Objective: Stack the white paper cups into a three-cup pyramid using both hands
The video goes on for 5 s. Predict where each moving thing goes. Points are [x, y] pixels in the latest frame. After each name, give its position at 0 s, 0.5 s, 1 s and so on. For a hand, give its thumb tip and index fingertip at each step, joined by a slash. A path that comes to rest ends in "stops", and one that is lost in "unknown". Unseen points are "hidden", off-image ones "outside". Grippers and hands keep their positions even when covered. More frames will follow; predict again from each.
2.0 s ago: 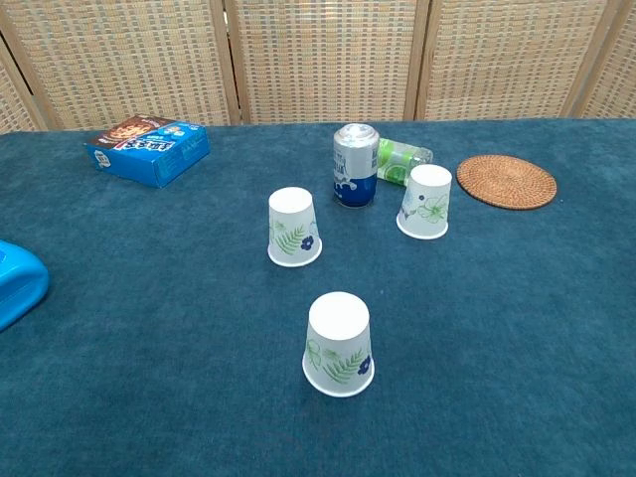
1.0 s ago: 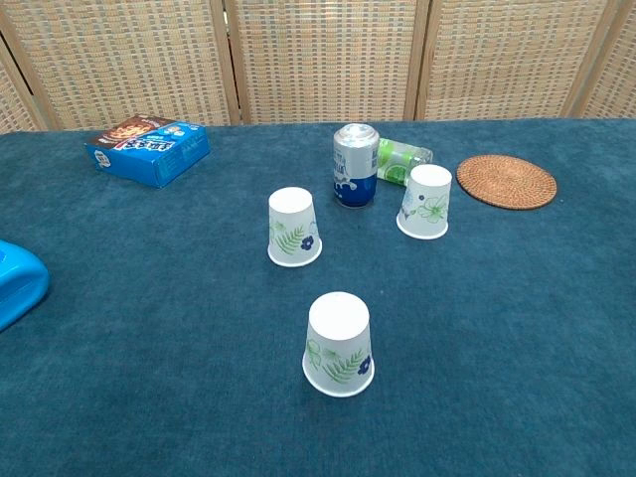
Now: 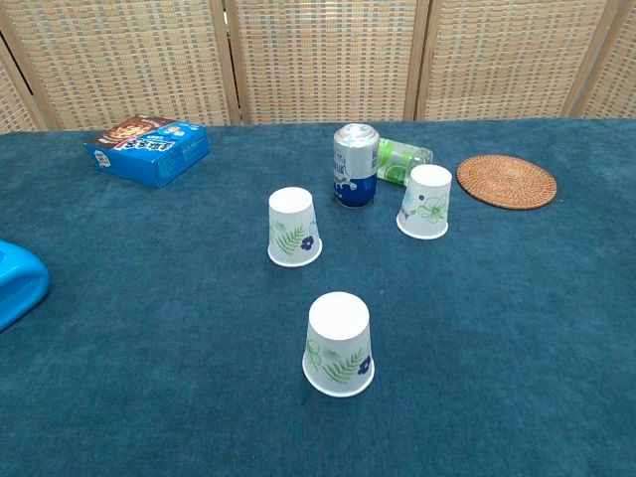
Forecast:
white paper cup with fern print: [338, 344] [338, 344] [338, 344] [338, 344] [338, 344] [338, 344] [329, 342] [324, 261] [356, 216] [357, 213] [348, 213]
left robot hand: outside [21, 280]/[74, 122] [87, 305]/[200, 177] [174, 322]/[282, 215] [247, 341]/[343, 255] [295, 365]/[370, 302] [298, 350]/[341, 304] [297, 267]/[332, 221] [335, 220]/[362, 177] [341, 216]/[363, 176] [333, 216]/[352, 176]

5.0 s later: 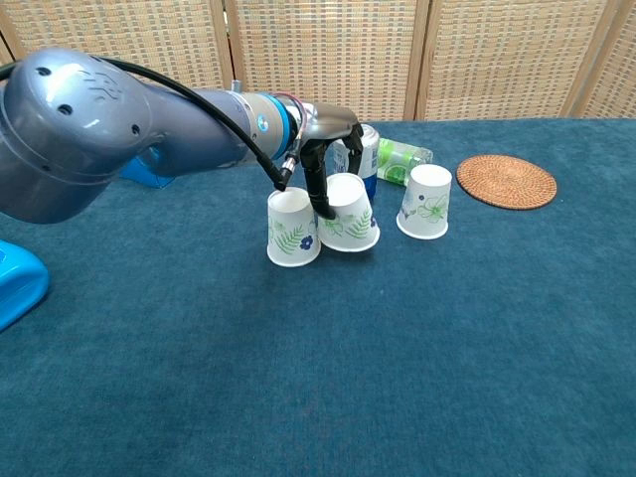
left robot hand: [333, 216]/[352, 176] [329, 216]/[358, 167] [330, 206]/[369, 137] [225, 118]/[279, 16] [11, 30]/[60, 0] outside outside outside outside outside outside
right robot hand: outside outside outside outside outside outside outside [589, 61]/[543, 8] [495, 119]/[445, 49] [469, 154]/[424, 90] [457, 181]/[415, 125]

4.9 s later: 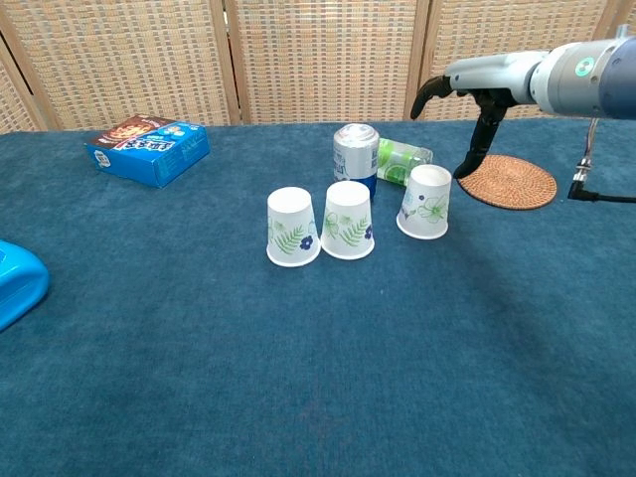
white paper cup with flower print: [425, 202] [425, 202] [427, 204] [431, 185] [428, 139] [383, 129] [346, 145] [332, 158] [332, 165] stops
right robot hand: [456, 176]/[413, 117] [459, 204]/[423, 156] [449, 210]/[422, 167] [448, 188]/[426, 147] [446, 144]/[422, 94] [403, 134]/[375, 81] [364, 150]/[338, 100] [349, 162]/[323, 113] [347, 169]/[318, 120] [357, 163]/[312, 102] [415, 146]/[362, 64]

